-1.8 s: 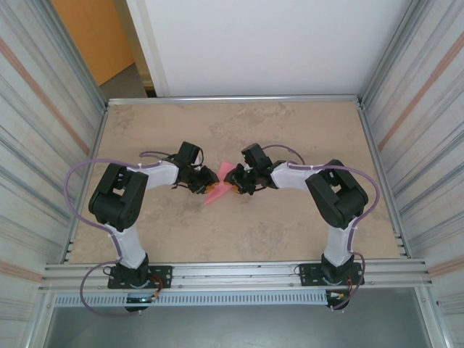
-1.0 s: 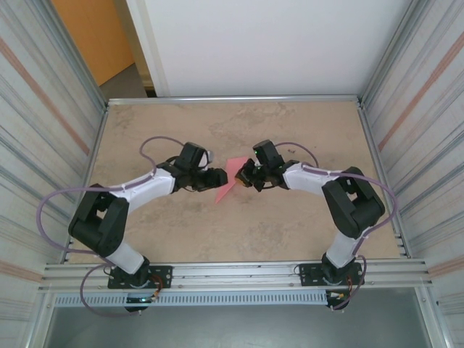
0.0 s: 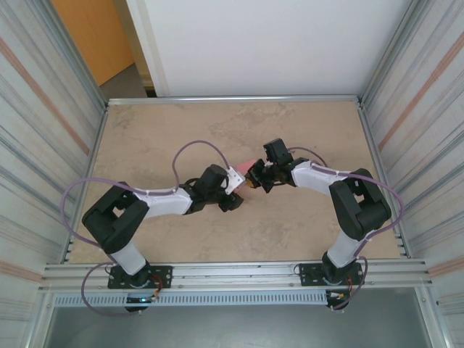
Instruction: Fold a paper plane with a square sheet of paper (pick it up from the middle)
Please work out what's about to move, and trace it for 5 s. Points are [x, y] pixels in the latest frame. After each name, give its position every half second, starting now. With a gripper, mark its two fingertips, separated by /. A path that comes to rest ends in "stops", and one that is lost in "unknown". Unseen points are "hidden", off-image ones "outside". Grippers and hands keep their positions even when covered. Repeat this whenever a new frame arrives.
pink folded paper: [243, 178] [244, 180] [247, 183] [248, 185] [247, 187] [246, 189] stops
robot's left gripper: [234, 190]/[241, 198] [237, 189]/[242, 195] [239, 193]/[241, 197] [237, 196]/[239, 198] [239, 197]/[240, 197] [240, 198]/[241, 198] [240, 198]/[241, 198] [234, 195]/[238, 196] [231, 200]/[233, 200] [229, 205]/[231, 205] [228, 204]/[230, 204]
robot's right gripper: [245, 180]/[245, 180] [246, 182]/[246, 182] [253, 175]/[259, 184] [263, 174]/[273, 184] [251, 182]/[264, 189] [246, 183]/[259, 188] [248, 187]/[261, 191] stops

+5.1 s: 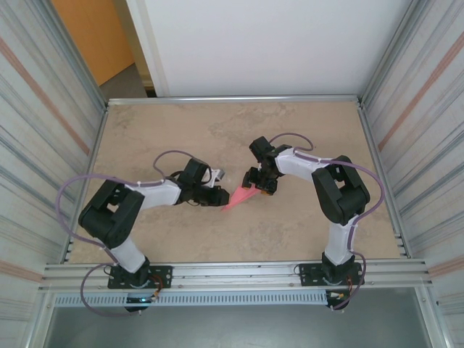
robot's left gripper: [227, 201]/[230, 201] [237, 194]/[239, 194] [239, 198]/[240, 198] [239, 200]/[239, 200] [239, 201]/[239, 201] [238, 202]/[239, 202] [238, 202]/[239, 202] [238, 202]/[239, 202] [239, 202]/[239, 202] [244, 196]/[244, 196] [241, 200]/[242, 200]
robot's right gripper: [247, 189]/[261, 193] [247, 189]/[261, 193] [247, 189]/[261, 193] [248, 190]/[261, 193] [249, 190]/[261, 194] [249, 189]/[261, 192] [249, 179]/[256, 181] [243, 186]/[245, 187] [248, 192]/[250, 192] stops

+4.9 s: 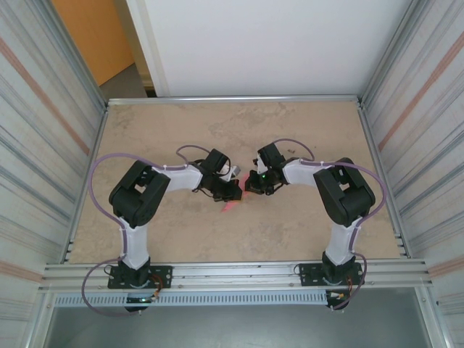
robot's left gripper: [242, 200]/[242, 200] [234, 206]/[234, 206] [227, 214]/[227, 214] [228, 204]/[228, 204] [237, 199]/[238, 199] [236, 199]/[237, 199] [236, 199]/[237, 199] [237, 199]/[237, 199] [238, 195]/[239, 194] [205, 171]/[218, 167] [178, 185]/[199, 179]
robot's right gripper: [246, 190]/[247, 190] [247, 190]/[248, 190] [247, 190]/[248, 190] [247, 190]/[247, 190] [246, 190]/[247, 190] [246, 183]/[248, 184] [240, 187]/[241, 187] [255, 180]/[256, 181] [276, 168]/[280, 171] [255, 172]/[270, 179] [239, 182]/[256, 190]

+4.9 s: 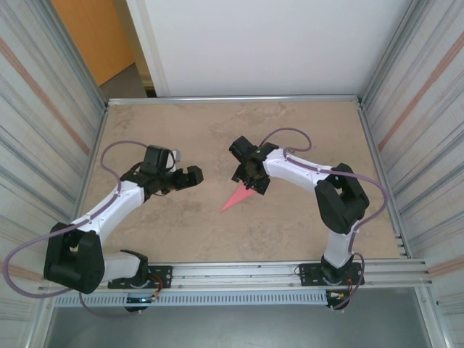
pink folded paper: [244, 191] [244, 191] [244, 191] [237, 187] [226, 184] [231, 188] [239, 191] [238, 191] [236, 189] [231, 176] [228, 176]
robot's left gripper: [180, 183]/[201, 177] [176, 187]/[197, 182] [177, 187]/[198, 182] [174, 186]/[194, 178] [183, 185]/[197, 175] [204, 189]/[215, 182] [217, 189]/[225, 184] [226, 185]/[232, 181] [228, 188]/[231, 187] [218, 179]/[218, 179] [211, 178]/[212, 177]
robot's right gripper: [240, 181]/[257, 188] [241, 187]/[254, 194] [246, 190]/[252, 194] [244, 181]/[244, 181] [229, 178]/[229, 179] [238, 186]/[239, 186] [242, 190]/[243, 190] [242, 190]/[243, 190] [243, 190]/[243, 190] [244, 175]/[244, 175] [242, 176]/[243, 176]

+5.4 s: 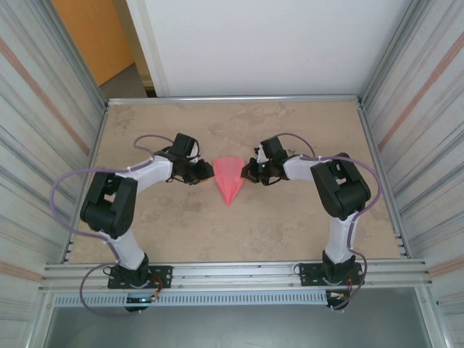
pink folded paper: [229, 176] [229, 176] [230, 176] [230, 176] [230, 176] [230, 176] [230, 176] [229, 177] [223, 157] [221, 152] [220, 149]
robot's left gripper: [208, 178]/[213, 176] [221, 190]/[225, 188] [225, 187]/[229, 186] [225, 188]/[234, 185] [224, 190]/[235, 187] [225, 188]/[235, 187] [226, 188]/[232, 187] [229, 188]/[231, 188] [221, 171]/[222, 171] [215, 161]/[219, 161] [213, 161]/[220, 161]
robot's right gripper: [241, 176]/[241, 176] [241, 176]/[241, 176] [240, 176]/[241, 176] [240, 175]/[240, 176] [238, 174]/[238, 174] [238, 174]/[238, 174] [238, 174]/[238, 174] [236, 173]/[240, 175] [254, 158]/[267, 165] [261, 164]/[277, 171] [262, 163]/[277, 171]

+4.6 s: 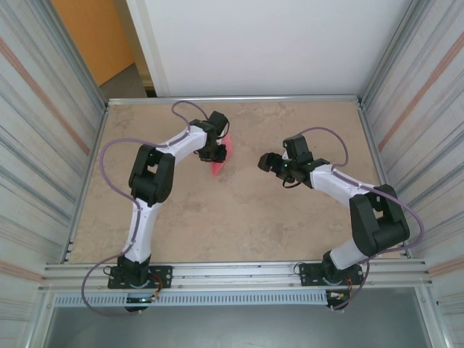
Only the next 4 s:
pink folded paper: [220, 152] [220, 148] [220, 144] [218, 142] stops
robot's left gripper: [215, 161]/[219, 161] [213, 160]/[221, 161] [211, 152]/[220, 152] [210, 147]/[221, 146] [177, 143]/[199, 138] [133, 171]/[160, 165] [136, 171]/[161, 169] [142, 165]/[166, 166] [142, 163]/[166, 164]
robot's right gripper: [262, 164]/[277, 171] [262, 164]/[277, 171] [264, 164]/[279, 171] [266, 163]/[282, 171] [295, 141]/[320, 149] [326, 162]/[351, 172] [320, 159]/[344, 165] [312, 162]/[335, 165] [310, 160]/[334, 163]

